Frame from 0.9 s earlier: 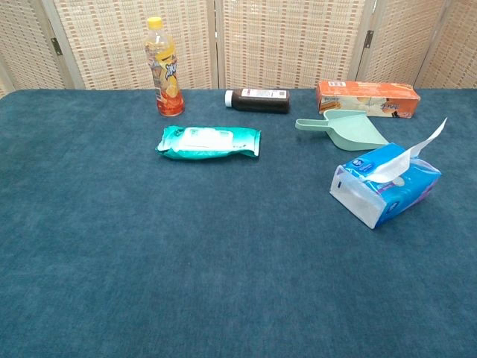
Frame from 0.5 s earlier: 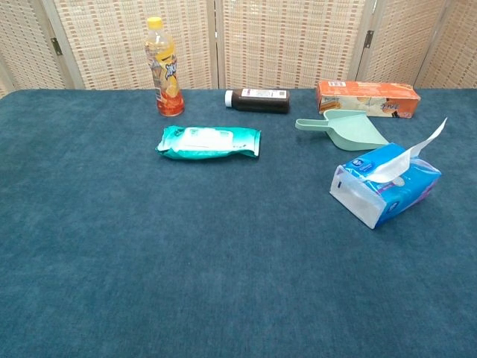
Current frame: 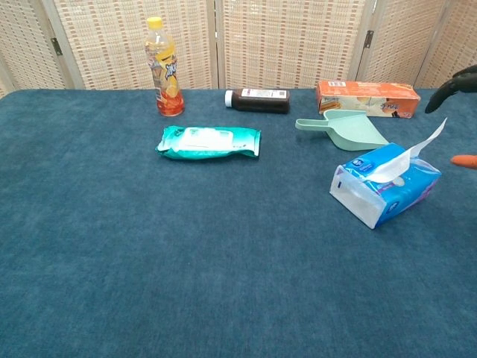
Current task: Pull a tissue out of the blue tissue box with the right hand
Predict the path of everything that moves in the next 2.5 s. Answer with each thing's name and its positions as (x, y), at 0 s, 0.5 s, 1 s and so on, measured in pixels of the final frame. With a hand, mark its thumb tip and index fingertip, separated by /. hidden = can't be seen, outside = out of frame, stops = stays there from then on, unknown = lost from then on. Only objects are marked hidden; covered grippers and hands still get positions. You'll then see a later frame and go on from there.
white tissue: (406, 158) (406, 159) (407, 156) (435, 118) (456, 180) (460, 267)
right robot hand: (452, 160)/(427, 111) (427, 160)/(423, 135) (417, 151)/(423, 142) outside outside outside

